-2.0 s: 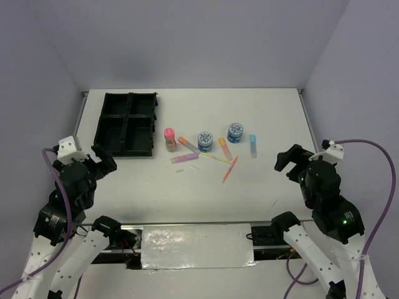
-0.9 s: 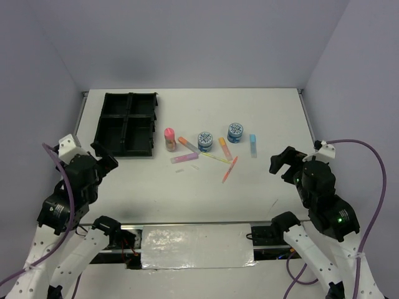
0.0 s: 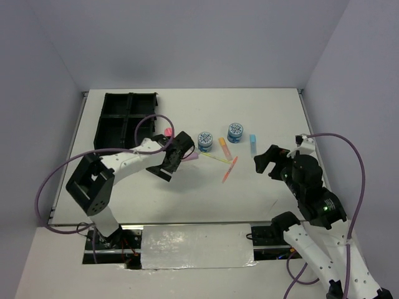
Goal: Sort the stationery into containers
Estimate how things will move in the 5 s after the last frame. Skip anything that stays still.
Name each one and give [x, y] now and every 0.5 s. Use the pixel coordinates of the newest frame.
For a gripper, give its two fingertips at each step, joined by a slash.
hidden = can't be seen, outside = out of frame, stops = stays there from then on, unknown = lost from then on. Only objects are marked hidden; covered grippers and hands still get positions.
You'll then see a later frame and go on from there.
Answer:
clear pen cap: [180, 171] [180, 171] hidden hidden hidden hidden [159, 175] stops
robot's left gripper: [168, 175]/[177, 158] [171, 178]/[179, 164] [172, 180]/[180, 167] [173, 180]/[181, 168] [173, 181]/[179, 171] [173, 180]/[177, 173] [168, 174]/[176, 165] [138, 166]/[155, 161] [145, 171]/[158, 169] [146, 175]/[158, 174] [152, 174]/[157, 174]

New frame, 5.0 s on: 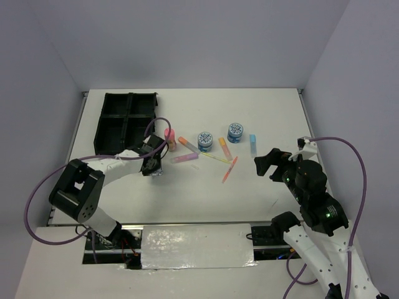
thin orange pen: [230, 169] [230, 169] [230, 169] [230, 169] [230, 169] [233, 170] [220, 169] [198, 183] [185, 178] [178, 173] [177, 173]
clear pen cap: [157, 174] hidden hidden hidden hidden hidden hidden [169, 139] [168, 144] stops
robot's left gripper: [152, 174]/[157, 174] [156, 173]/[156, 173] [160, 169]/[160, 169] [147, 149]/[147, 149] [143, 158]/[143, 158] [142, 157]/[142, 157] [148, 153]/[148, 153] [169, 133]/[169, 133] [167, 139]/[167, 139] stops
robot's right gripper: [256, 158]/[277, 161] [256, 157]/[277, 161] [240, 163]/[259, 167] [226, 167]/[245, 171] [227, 171]/[238, 173] [235, 173]/[235, 173] [226, 167]/[226, 167] [198, 188]/[198, 188] [185, 181]/[185, 181] [178, 176]/[178, 176] [177, 176]/[177, 176]

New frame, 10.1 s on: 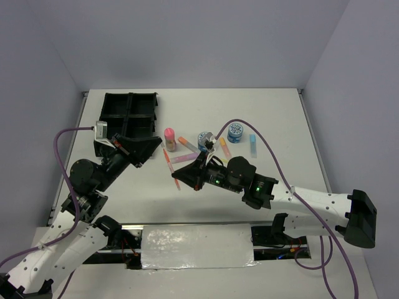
thin orange pen: [171, 169] [171, 168] [172, 166] [173, 164] [173, 161] [171, 157] [168, 154] [165, 150] [164, 145] [163, 138] [160, 141]
clear pen cap: [163, 143] [163, 144] [164, 145] [165, 145] [166, 144] [164, 141] [162, 137] [160, 133] [157, 127] [157, 120] [153, 123]
robot's left gripper: [161, 138]/[161, 138] [161, 138]/[161, 138] [162, 139]/[162, 139] [164, 139]/[164, 139] [165, 139]/[165, 139] [164, 135]/[164, 135] [162, 132]/[162, 132] [161, 131]/[161, 131] [160, 135]/[170, 139] [153, 128]/[165, 138] [161, 132]/[171, 137]
robot's right gripper: [173, 173]/[173, 173] [173, 172]/[173, 172] [174, 170]/[174, 170] [174, 168]/[174, 168] [174, 164]/[174, 164] [172, 160]/[172, 160] [169, 156]/[169, 156] [167, 154]/[167, 154] [165, 145]/[165, 145] [164, 143]/[164, 143] [162, 147]/[162, 147]

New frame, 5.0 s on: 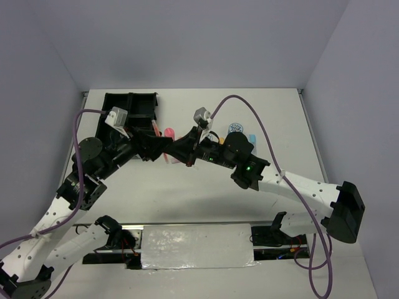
thin orange pen: [160, 141] [161, 140] [159, 133] [153, 111] [144, 98] [140, 131] [141, 136] stops
clear pen cap: [153, 123] [153, 121] [153, 115] [148, 94] hidden hidden hidden hidden [138, 129] stops
robot's left gripper: [161, 132]/[172, 137] [168, 134]/[168, 135] [168, 130]/[168, 131] [156, 106]/[157, 105] [143, 90]/[144, 90] [139, 125]/[139, 125] [137, 129]/[140, 128] [133, 132]/[145, 127] [120, 128]/[139, 118] [112, 161]/[133, 155] [111, 160]/[133, 156]
robot's right gripper: [162, 147]/[162, 147] [162, 147]/[163, 145] [178, 165]/[188, 147] [203, 172]/[213, 154] [205, 176]/[216, 159] [204, 179]/[214, 161] [203, 180]/[213, 162] [202, 180]/[212, 162] [202, 164]/[217, 154] [204, 166]/[218, 153] [212, 165]/[223, 154]

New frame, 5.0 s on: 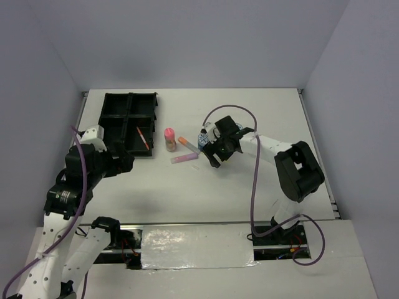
thin yellow pen: [216, 158] [216, 158] [215, 160] [215, 159] [236, 152] [236, 156] stops
robot's left gripper: [111, 160]/[133, 156] [113, 160]/[134, 157] [113, 160]/[135, 157] [120, 159]/[140, 154] [164, 165]/[180, 157] [185, 164]/[198, 155] [187, 170]/[198, 161] [189, 170]/[196, 166] [188, 172]/[193, 169] [190, 172]/[191, 171] [193, 161]/[194, 160]
robot's right gripper: [212, 165]/[223, 154] [214, 165]/[220, 158] [218, 164]/[218, 164] [218, 165]/[218, 165] [238, 155]/[238, 155] [237, 161]/[237, 161] [238, 162]/[238, 162] [238, 163]/[238, 163] [239, 162]/[239, 162] [240, 162]/[240, 162] [235, 162]/[235, 162]

